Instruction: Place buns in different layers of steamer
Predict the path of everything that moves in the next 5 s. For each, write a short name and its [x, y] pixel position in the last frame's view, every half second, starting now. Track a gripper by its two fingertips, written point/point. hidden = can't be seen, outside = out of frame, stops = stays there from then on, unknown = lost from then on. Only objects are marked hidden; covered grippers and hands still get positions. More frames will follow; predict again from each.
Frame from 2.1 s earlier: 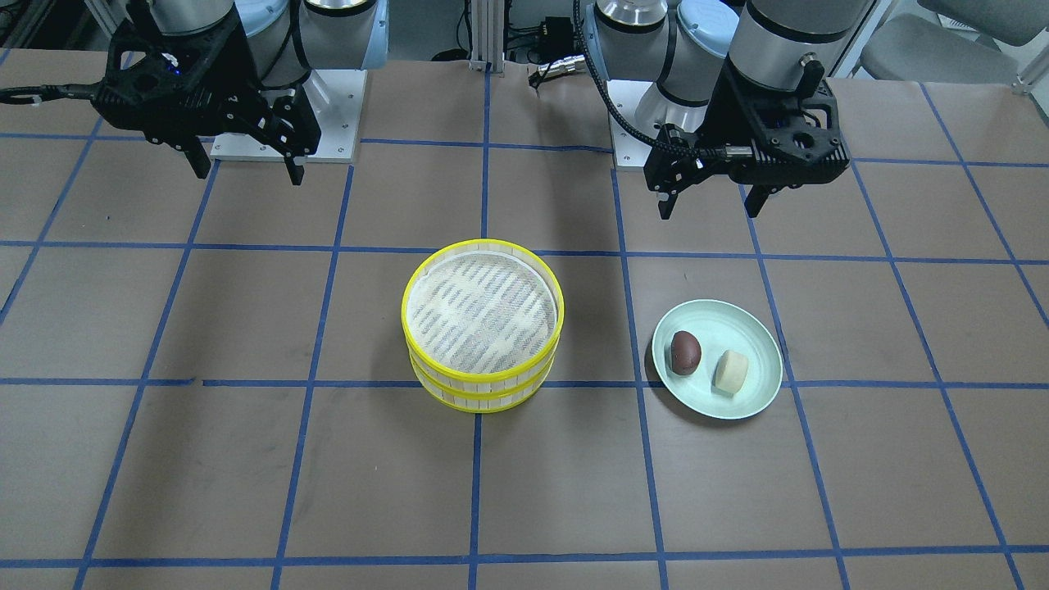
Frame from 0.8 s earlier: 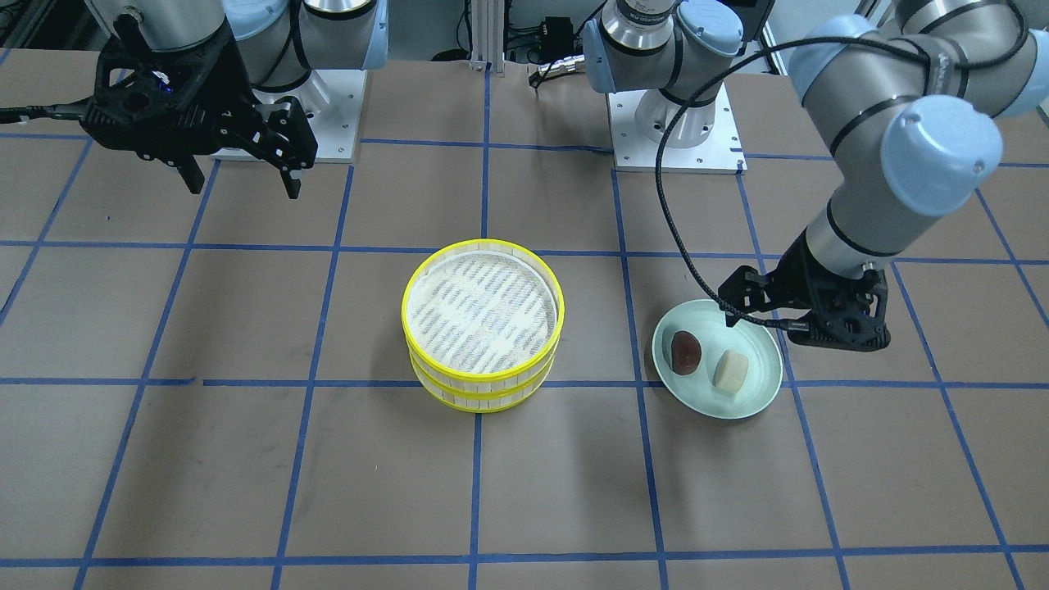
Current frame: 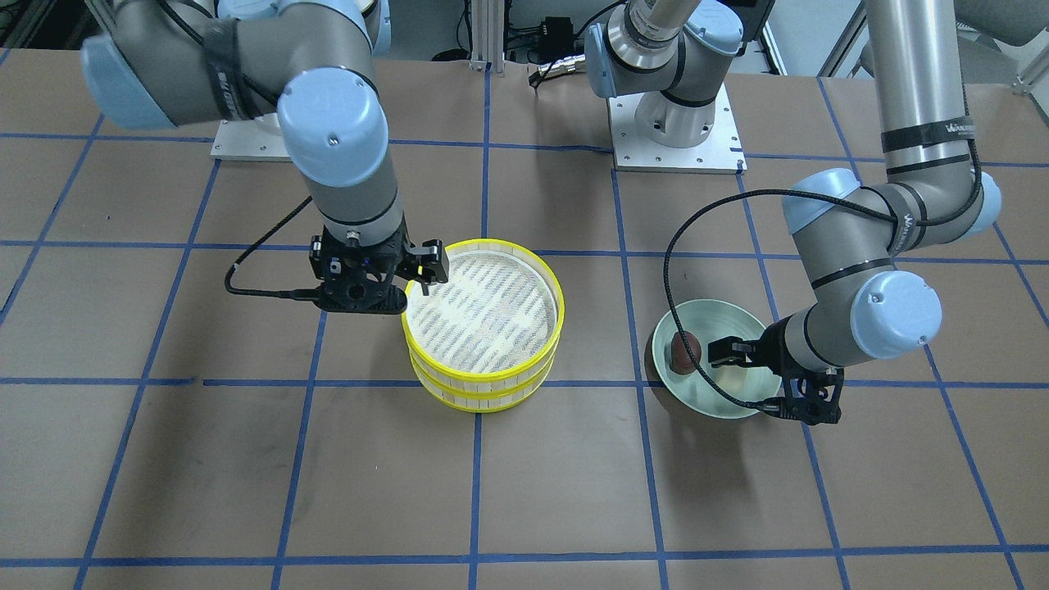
yellow-rimmed steamer layer: [482, 316] [478, 310] [473, 304] [469, 297] [385, 260] [292, 218] [203, 179] [203, 179] [203, 179] [246, 212] [306, 253]
white bun: [731, 372] [736, 375] [740, 378] [745, 381] [676, 362] [597, 340] [523, 320] hidden hidden hidden [498, 287]
robot's left gripper: [770, 367]/[714, 362] [763, 366]/[709, 361] [749, 367]/[719, 364] [746, 377]/[738, 375] [750, 374]/[744, 373] [617, 335]/[611, 334] [522, 302]/[516, 302] [504, 289]/[482, 289] [521, 284]/[463, 287] [549, 301]/[489, 299] [671, 339]/[609, 330]
robot's right gripper: [420, 285]/[351, 282] [433, 303]/[377, 302] [407, 305]/[397, 305] [389, 288]/[383, 288] [283, 243]/[277, 243] [130, 190]/[123, 191] [104, 179]/[96, 180] [103, 178]/[96, 179] [104, 177]/[96, 178] [111, 184]/[103, 185] [215, 254]/[208, 255]

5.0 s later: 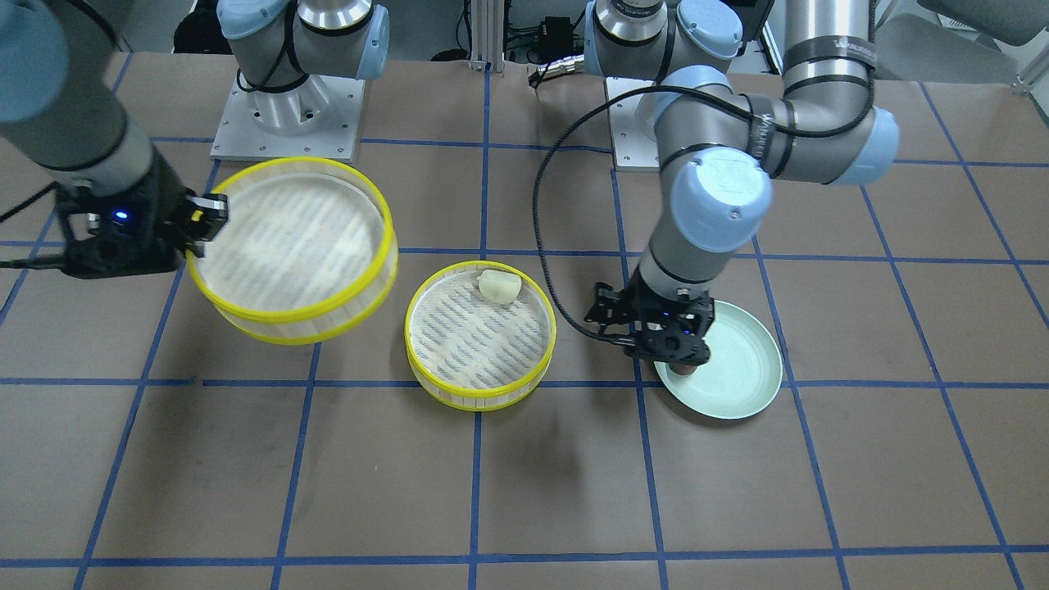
yellow-rimmed steamer layer: [295, 251] [407, 278] [484, 299] [479, 306] [475, 314] stops
brown bun: [685, 352] [685, 352] [685, 352] [685, 352] [685, 352] [685, 352] [688, 351] [695, 348] [667, 330] [575, 303] [506, 290]
robot's left gripper: [659, 336]/[596, 328] [712, 337]/[653, 329] [718, 339]/[662, 332] [714, 351]/[659, 344] [719, 355]/[668, 350] [694, 353]/[673, 351] [689, 355]/[683, 354] [701, 353]/[695, 352] [687, 320]/[681, 319] [577, 283]/[570, 283] [495, 287]/[489, 288]
robot's right gripper: [198, 247]/[190, 247] [355, 286]/[349, 286] [410, 295]/[405, 295] [413, 308]/[407, 308] [401, 313]/[395, 313] [396, 314]/[390, 314] [397, 315]/[390, 315] [415, 315]/[362, 316] [396, 246]/[316, 246] [352, 196]/[264, 196] [289, 180]/[199, 183]

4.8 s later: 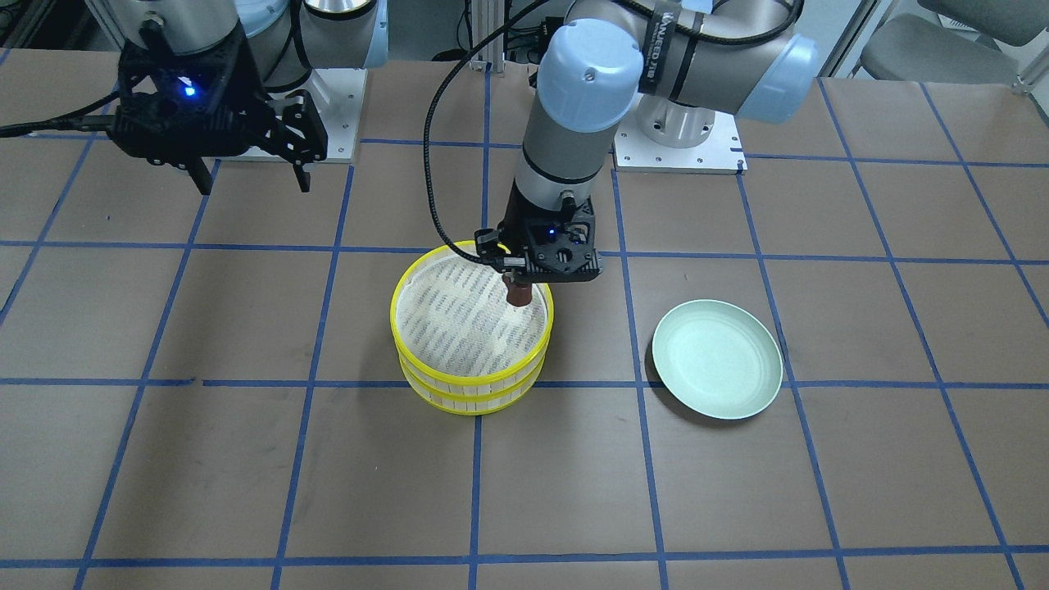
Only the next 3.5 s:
brown bun: [518, 287] [485, 296] [467, 302] [457, 305] [448, 309] stops
robot's left gripper: [522, 283]/[516, 283] [473, 294]/[464, 295] [488, 294]/[439, 297] [503, 293]/[438, 295] [591, 313]/[522, 309] [689, 260]/[613, 259] [731, 217]/[650, 217] [744, 218]/[663, 219]
robot's right gripper: [308, 187]/[218, 189] [283, 181]/[195, 182] [257, 194]/[165, 194] [276, 192]/[185, 193] [301, 190]/[212, 194] stops

